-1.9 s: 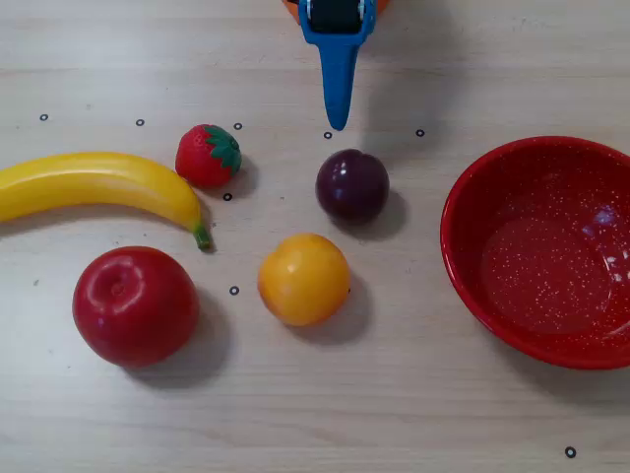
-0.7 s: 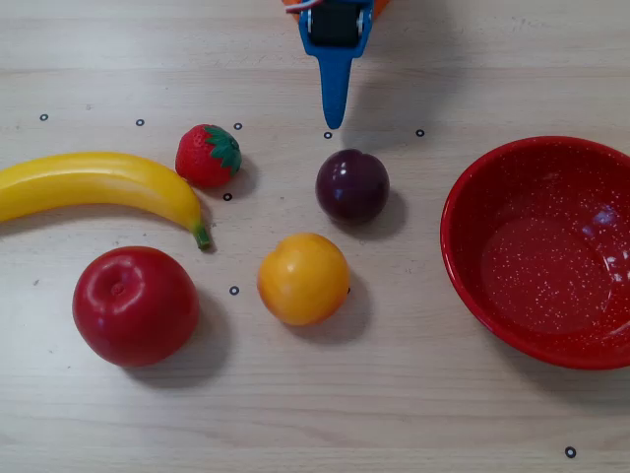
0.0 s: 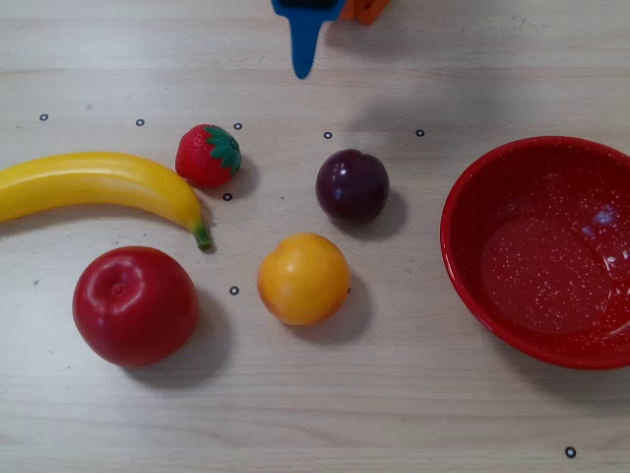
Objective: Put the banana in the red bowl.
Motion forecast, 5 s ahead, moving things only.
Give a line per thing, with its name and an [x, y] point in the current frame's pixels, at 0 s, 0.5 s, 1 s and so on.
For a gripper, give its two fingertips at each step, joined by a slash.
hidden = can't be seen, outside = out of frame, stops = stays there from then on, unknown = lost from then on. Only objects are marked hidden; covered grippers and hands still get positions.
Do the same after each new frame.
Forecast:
yellow banana: [91, 185] [91, 185] [91, 185] [91, 185] [91, 185] [91, 185] [91, 185] [91, 185] [94, 180] [87, 164] [61, 141]
red strawberry: [208, 156] [208, 156] [208, 156] [208, 156] [208, 156] [208, 156] [208, 156] [208, 156] [214, 150] [221, 142] [222, 141]
blue gripper: [302, 73]/[301, 77] [231, 43]/[229, 47] [139, 60]/[134, 65] [118, 78]/[101, 121] [97, 97]/[68, 176] [98, 125]/[62, 220] [104, 149]/[75, 248] [107, 155]/[84, 249] [106, 156]/[98, 218] [103, 140]/[97, 195] [87, 120]/[67, 176]

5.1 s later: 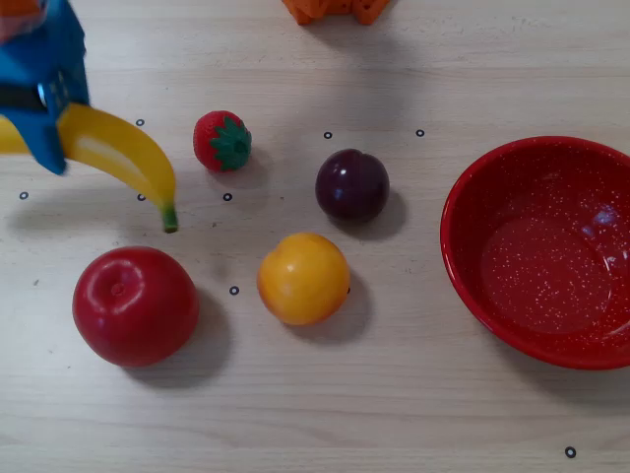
yellow banana: [55, 136] [107, 121] [269, 145] [431, 170] [594, 194] [603, 207] [601, 206] [598, 204] [604, 205] [600, 204] [594, 203]
blue gripper: [84, 116]/[60, 172] [141, 106]/[124, 168] [277, 125]/[291, 178] [414, 143]/[457, 188] [550, 162]/[624, 198] [533, 159]/[570, 180] [458, 129]/[463, 134] [354, 91]/[355, 95] [324, 97]/[324, 101] [323, 125]/[323, 130] [325, 124]/[325, 129]

